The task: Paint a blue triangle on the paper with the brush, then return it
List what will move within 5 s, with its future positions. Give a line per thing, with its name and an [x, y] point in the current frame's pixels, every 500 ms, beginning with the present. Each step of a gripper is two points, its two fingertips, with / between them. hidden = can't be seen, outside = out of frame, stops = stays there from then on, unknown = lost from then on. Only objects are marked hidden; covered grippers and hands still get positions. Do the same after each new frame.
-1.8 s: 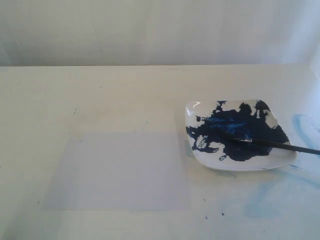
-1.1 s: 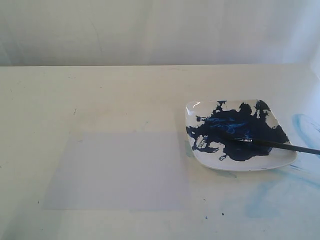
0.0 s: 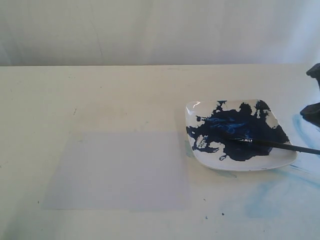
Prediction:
right gripper: [301, 113]/[306, 73] [303, 134]/[311, 90] [309, 147]/[312, 111] [314, 153]/[309, 133] [311, 159]/[310, 139] [308, 160]/[307, 140] [306, 160]/[305, 142] [306, 161]/[305, 145] [307, 159]/[307, 145] [307, 160]/[307, 147] [308, 159]/[308, 149]

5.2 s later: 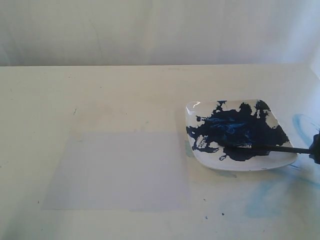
black paintbrush: [276, 149] [282, 137] [282, 87] [278, 50] [275, 52] [277, 70] [275, 76] [277, 70] [278, 71] [278, 67] [278, 57]
right gripper: [310, 157]/[309, 149] [318, 145]/[318, 137] outside outside [273, 16]/[274, 7] [266, 53]/[266, 45] [265, 63]/[265, 56] [268, 56]/[269, 49] [269, 57]/[270, 49] [269, 50]/[270, 42] [270, 36]/[272, 28]

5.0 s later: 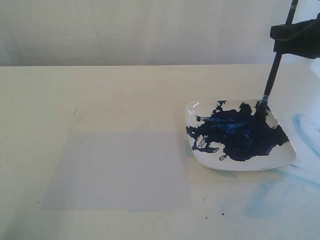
black paintbrush: [278, 57] [276, 57] [274, 57] [270, 57] [267, 56] [267, 56] [266, 56] [262, 55] [200, 52] [138, 61] [113, 67]
left gripper: outside outside outside outside [54, 127]/[58, 118] [56, 165]/[61, 157] [61, 171]/[66, 164] [62, 175]/[67, 168] [62, 177]/[66, 170] stops
right gripper: [270, 36]/[272, 28] [269, 35]/[270, 27] [268, 34]/[270, 26] [264, 32]/[266, 23] [262, 30]/[264, 22] [262, 30]/[264, 22] [261, 29]/[263, 21] [258, 28]/[260, 19] [194, 25]/[195, 16] [126, 48]/[126, 39] [104, 54]/[110, 49]

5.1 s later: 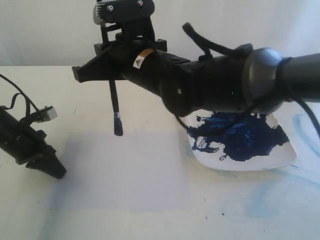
black paintbrush: [110, 67] [122, 72] [118, 69] [114, 73] [114, 78] [116, 85] [125, 88] [142, 90] [156, 87] [119, 74] [122, 67]
right gripper: [102, 54]/[109, 51] [118, 58]/[125, 57] [115, 58]/[122, 57] [110, 65]/[118, 64] [110, 69]/[118, 68] [112, 75]/[119, 74] [121, 78]/[128, 77] [138, 80]/[145, 79] [151, 75]/[159, 75] [114, 62]/[121, 60] [118, 54]/[125, 53]

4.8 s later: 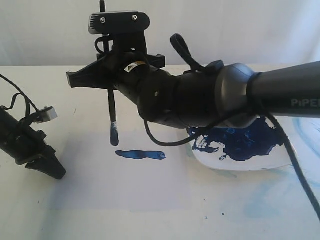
black paintbrush: [109, 73] [141, 58] [107, 70] [104, 77] [102, 82] [103, 83] [103, 84] [104, 84] [106, 85] [110, 86] [113, 89]
right gripper: [105, 63]/[112, 61] [137, 40]/[145, 40] [102, 58]/[110, 57] [98, 66]/[106, 65] [96, 72]/[104, 71] [97, 74]/[105, 73] [98, 76]/[106, 75] [99, 76]/[107, 74] [101, 76]/[109, 75] [104, 77]/[112, 76] [108, 81]/[116, 80]

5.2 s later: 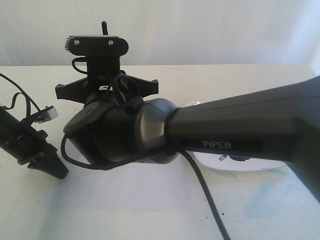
black paintbrush: [114, 91] [119, 94] [125, 97] [129, 101] [129, 100] [119, 96] [108, 90] [111, 88] [113, 92] [122, 98] [128, 102]
right gripper: [110, 83]/[118, 83] [114, 86]/[122, 86] [121, 88]/[129, 89] [124, 91]/[132, 92] [124, 90]/[132, 91] [114, 87]/[122, 86] [102, 82]/[110, 80] [105, 80]/[113, 79] [108, 84]/[116, 84] [117, 90]/[125, 90] [123, 93]/[131, 94]

